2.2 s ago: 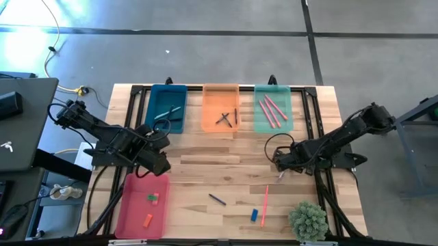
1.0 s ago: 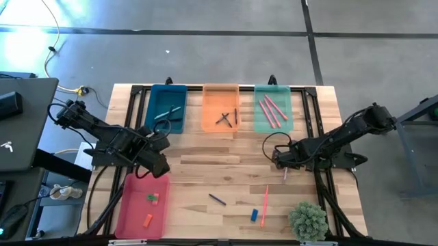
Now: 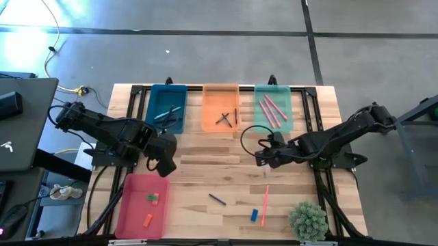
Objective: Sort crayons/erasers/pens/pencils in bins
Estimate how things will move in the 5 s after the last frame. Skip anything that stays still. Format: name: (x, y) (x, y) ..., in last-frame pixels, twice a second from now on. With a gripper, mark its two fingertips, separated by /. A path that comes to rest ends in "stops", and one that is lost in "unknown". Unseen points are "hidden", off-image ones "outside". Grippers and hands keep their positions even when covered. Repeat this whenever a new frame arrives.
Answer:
lavender pen: (264, 163) (253, 151) (244, 144) (240, 143) (239, 143) (238, 143) (234, 140) (223, 131) (196, 112) (180, 108) (172, 112)
robot's left gripper: (165, 154)/(170, 163) (199, 153)/(202, 163) (224, 159)/(226, 169) (238, 155)/(239, 166) (244, 142)/(245, 152) (244, 147)/(244, 150) (243, 149)/(243, 151) (226, 135)/(226, 136) (201, 110)/(202, 111) (179, 109)/(180, 109) (169, 118)/(169, 119)
robot's right gripper: (260, 155)/(261, 155) (250, 146)/(251, 145) (240, 136)/(241, 134) (237, 139)/(238, 138) (236, 137)/(237, 136) (236, 136)/(237, 135) (237, 138)/(237, 135) (237, 134)/(240, 128) (239, 122)/(243, 116) (241, 110)/(245, 105) (245, 102)/(250, 98)

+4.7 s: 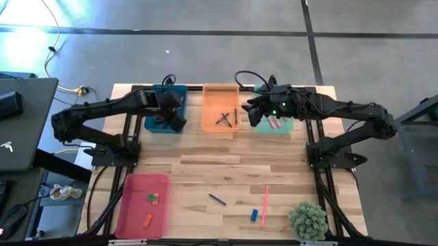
lavender pen: (176, 110) (170, 114) (166, 117) (170, 119) (174, 121) stops
robot's left gripper: (174, 116)/(175, 116) (167, 118)/(168, 119) (164, 121)/(165, 121) (165, 118)/(167, 119) (164, 121)/(168, 122) (166, 116)/(170, 118) (170, 117)/(173, 120) (172, 123)/(175, 126) (173, 125)/(175, 129) (173, 129)/(176, 133) (173, 129)/(176, 133)
robot's right gripper: (242, 107)/(247, 102) (246, 101)/(251, 97) (247, 102)/(252, 97) (247, 102)/(252, 97) (248, 103)/(253, 98) (249, 119)/(254, 116) (250, 143)/(257, 142) (249, 174)/(256, 174) (251, 202)/(258, 203) (251, 218)/(258, 219) (259, 214)/(267, 215)

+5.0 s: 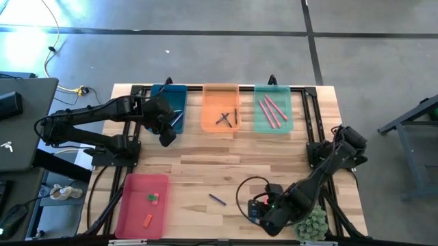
pink pencil: (265, 206) (265, 206) (265, 206) (265, 206) (264, 206) (262, 206) (258, 209) (255, 199) (261, 168) (274, 133) (275, 116)
robot's right gripper: (259, 214)/(267, 215) (260, 221)/(268, 220) (260, 225)/(268, 225) (260, 223)/(267, 223) (262, 222)/(265, 222) (264, 222)/(264, 222) (257, 227)/(257, 227) (252, 215)/(253, 215) (261, 184)/(262, 184) (274, 150)/(274, 150) (283, 126)/(283, 126)

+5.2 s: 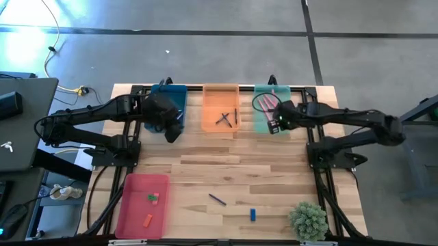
robot's left gripper: (181, 123)/(183, 127) (193, 114)/(195, 118) (197, 114)/(199, 119) (210, 128)/(211, 135) (214, 142)/(214, 149) (219, 142)/(218, 151) (217, 149)/(214, 159) (213, 169)/(211, 180) (215, 183)/(212, 193) (215, 189)/(212, 198) (216, 193)/(213, 202)
robot's right gripper: (280, 123)/(280, 123) (280, 118)/(280, 118) (281, 120)/(281, 120) (279, 121)/(283, 119) (276, 114)/(281, 112) (274, 115)/(279, 114) (270, 125)/(275, 124) stops

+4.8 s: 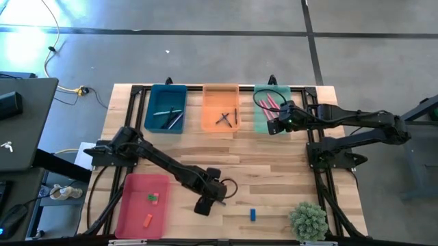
dark purple crayon: (218, 200) hidden hidden hidden hidden (231, 142) (225, 118) (221, 114) (222, 118) stops
robot's left gripper: (216, 191)/(213, 200) (214, 194)/(211, 202) (213, 198)/(213, 198) (213, 198)/(213, 198) (219, 185)/(219, 185) (226, 145)/(226, 145) (221, 114)/(221, 114) (216, 117)/(216, 117) (214, 121)/(214, 121) (214, 121)/(215, 123) (211, 116)/(213, 121)
robot's right gripper: (271, 124)/(276, 123) (271, 125)/(276, 123) (271, 125)/(276, 124) (271, 126)/(276, 124) (269, 128)/(273, 126) (262, 137)/(266, 134) (254, 139)/(258, 136) (240, 145)/(244, 142) (234, 156)/(239, 153) (237, 180)/(242, 178) (245, 193)/(251, 192)

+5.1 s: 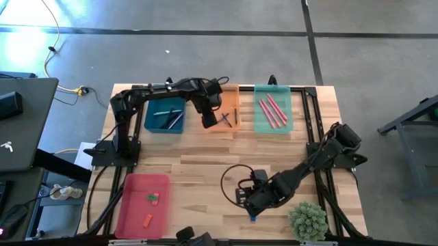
blue eraser: (253, 215) hidden hidden hidden hidden hidden hidden hidden hidden (216, 182) (212, 171)
robot's left gripper: (209, 115)/(211, 120) (207, 114)/(208, 119) (194, 107)/(195, 113) (188, 102)/(189, 109) (188, 102)/(189, 108) (187, 99)/(188, 106) (182, 100)/(183, 106) (177, 109)/(177, 114) (178, 111)/(178, 116) (178, 113)/(178, 120) (182, 120)/(183, 126)
robot's right gripper: (247, 196)/(253, 195) (253, 208)/(259, 208) (255, 214)/(261, 214) (250, 217)/(256, 217) (250, 217)/(256, 217) (251, 217)/(257, 217) (252, 217)/(255, 217) (240, 213)/(243, 213) (221, 199)/(224, 198) (215, 183)/(218, 182) (210, 168)/(213, 166)

